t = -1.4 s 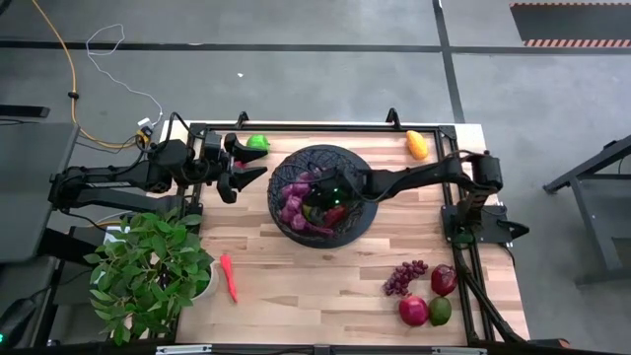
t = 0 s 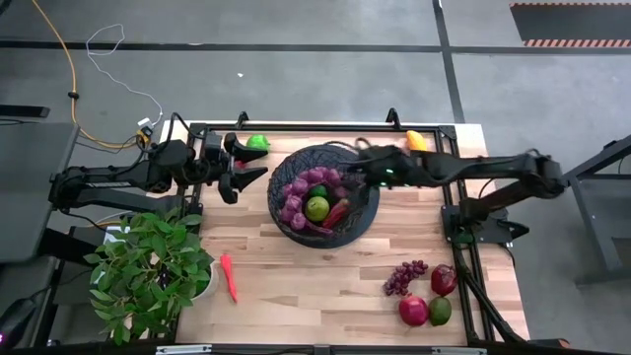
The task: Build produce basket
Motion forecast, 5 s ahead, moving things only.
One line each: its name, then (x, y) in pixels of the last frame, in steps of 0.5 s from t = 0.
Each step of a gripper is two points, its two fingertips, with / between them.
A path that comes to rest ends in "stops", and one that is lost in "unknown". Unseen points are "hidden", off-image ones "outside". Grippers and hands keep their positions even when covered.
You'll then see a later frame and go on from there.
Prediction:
robot's right gripper: (340, 184)/(346, 170) (366, 165)/(369, 153) (367, 161)/(371, 147) (367, 159)/(371, 146) (405, 142)/(420, 139) (411, 143)/(425, 139) (408, 143)/(422, 139) (405, 138)/(426, 134) (404, 146)/(425, 144) stops

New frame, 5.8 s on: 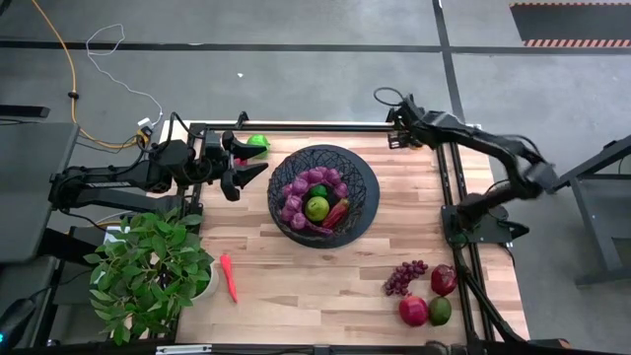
yellow mango: (413, 137) (389, 127) (379, 137) (368, 146) (362, 152) (351, 163) (335, 185) (335, 195) stops
robot's right gripper: (405, 139)/(417, 137) (383, 136)/(389, 129) (362, 162)/(365, 151) (358, 161)/(361, 148) (358, 161)/(361, 148) (348, 163)/(353, 155) (328, 197)/(337, 192) (330, 199)/(341, 196) (329, 200)/(340, 197) (328, 199)/(343, 195) (329, 190)/(345, 187)

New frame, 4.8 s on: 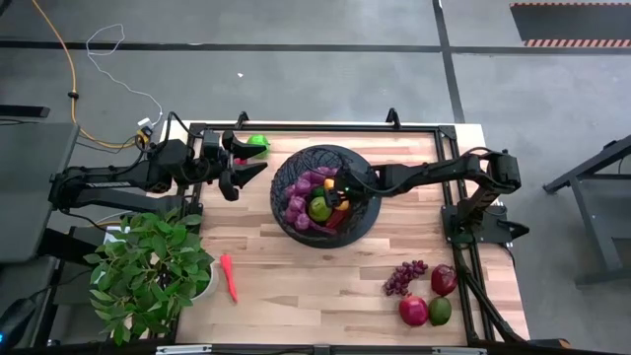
robot's left gripper: (266, 149)/(267, 164) (267, 150)/(268, 165) (267, 150)/(268, 165) (267, 150)/(268, 165) (267, 149)/(268, 165) (266, 148)/(268, 163) (266, 149)/(269, 165) (266, 147)/(269, 168) (267, 150)/(271, 173) (246, 132)/(266, 142) (222, 156)/(244, 159)
robot's right gripper: (328, 197)/(344, 194) (336, 166)/(351, 161) (361, 139)/(372, 129) (359, 149)/(362, 130) stops

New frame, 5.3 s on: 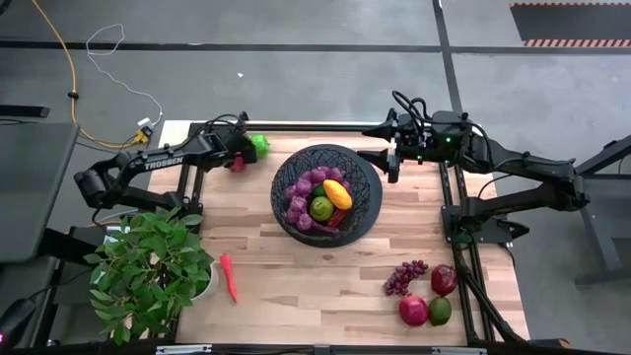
red pomegranate: (236, 160) (237, 161) (235, 161) (234, 162) (247, 159) (265, 156) (282, 153) (293, 162) (296, 162) (311, 174) (331, 200)
robot's left gripper: (223, 158)/(244, 156) (225, 159)/(245, 155) (224, 163)/(244, 159) (226, 164)/(244, 161) (229, 132)/(240, 129) (252, 117)/(258, 128) (283, 139)/(285, 160) (297, 149)/(300, 172) (297, 148)/(300, 171) (307, 157)/(311, 177) (336, 194)/(341, 214)
robot's right gripper: (358, 151)/(362, 133) (358, 151)/(362, 133) (358, 151)/(362, 133) (358, 151)/(362, 133) (358, 151)/(362, 133) (358, 149)/(362, 132) (351, 159)/(355, 142) (351, 171)/(350, 151) (350, 172)/(350, 150) (351, 166)/(351, 145) (355, 158)/(355, 136)

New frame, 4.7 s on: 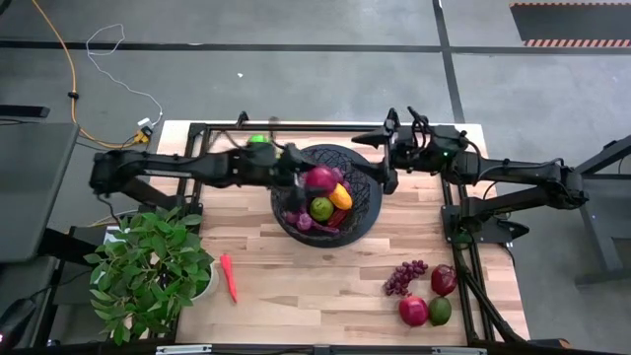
red pomegranate: (320, 181) (338, 212) (341, 218) stops
robot's left gripper: (322, 171)/(327, 191) (340, 200)/(345, 220) (343, 206)/(348, 225) (343, 206)/(347, 227) (340, 201)/(345, 224) (326, 164)/(328, 189) (283, 151)/(280, 180) (270, 154)/(266, 180) (270, 154)/(266, 179) (270, 153)/(266, 179) (269, 149)/(267, 174)

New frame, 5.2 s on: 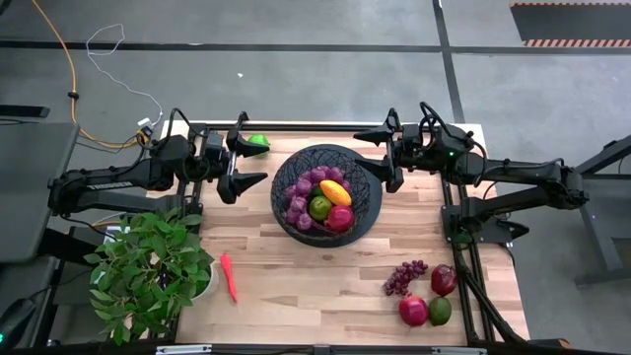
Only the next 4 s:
robot's right gripper: (355, 158)/(355, 136) (355, 158)/(355, 136) (356, 158)/(355, 136) (373, 204)/(377, 193) (427, 249)/(444, 240) (437, 281)/(456, 275) stops

